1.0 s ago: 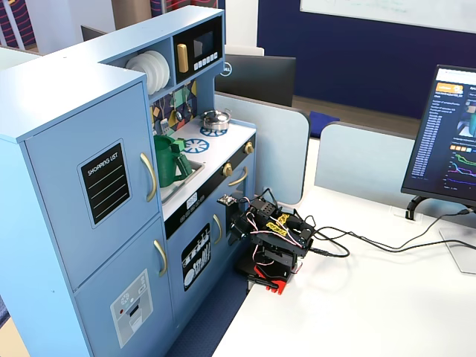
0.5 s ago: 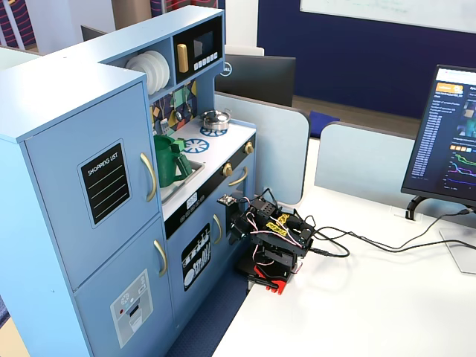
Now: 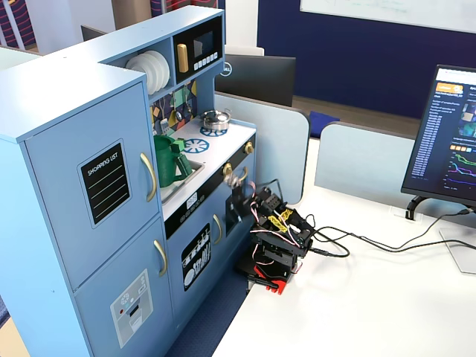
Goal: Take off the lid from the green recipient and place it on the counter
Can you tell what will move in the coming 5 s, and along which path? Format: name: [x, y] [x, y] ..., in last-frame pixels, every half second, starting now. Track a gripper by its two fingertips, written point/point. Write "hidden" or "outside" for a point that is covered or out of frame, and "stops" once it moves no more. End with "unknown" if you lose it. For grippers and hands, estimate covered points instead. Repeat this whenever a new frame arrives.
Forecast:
green lid with block handle: [166, 143] [166, 143] [166, 143] [166, 143] [166, 143] [166, 143] [166, 143] [165, 141] [176, 135] [201, 132] [205, 144]
black robot gripper: [226, 225]/[230, 222] [196, 170]/[212, 158] [183, 164]/[201, 150] [174, 155]/[191, 141] [169, 150]/[186, 137] [167, 152]/[182, 138] [169, 150]/[182, 141] [171, 148]/[181, 140] [183, 141]/[193, 135] [208, 136]/[217, 132] [211, 147]/[221, 143]

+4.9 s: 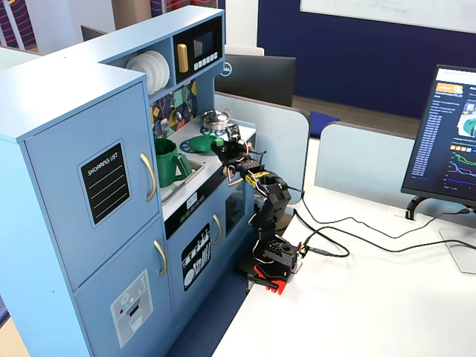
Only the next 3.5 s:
black robot gripper: [211, 147]/[221, 143] [209, 148]/[222, 145] [204, 152]/[224, 147] [208, 171]/[226, 163] [221, 218]/[228, 209] [228, 239]/[231, 234] [230, 246]/[232, 244] [229, 245]/[231, 244]

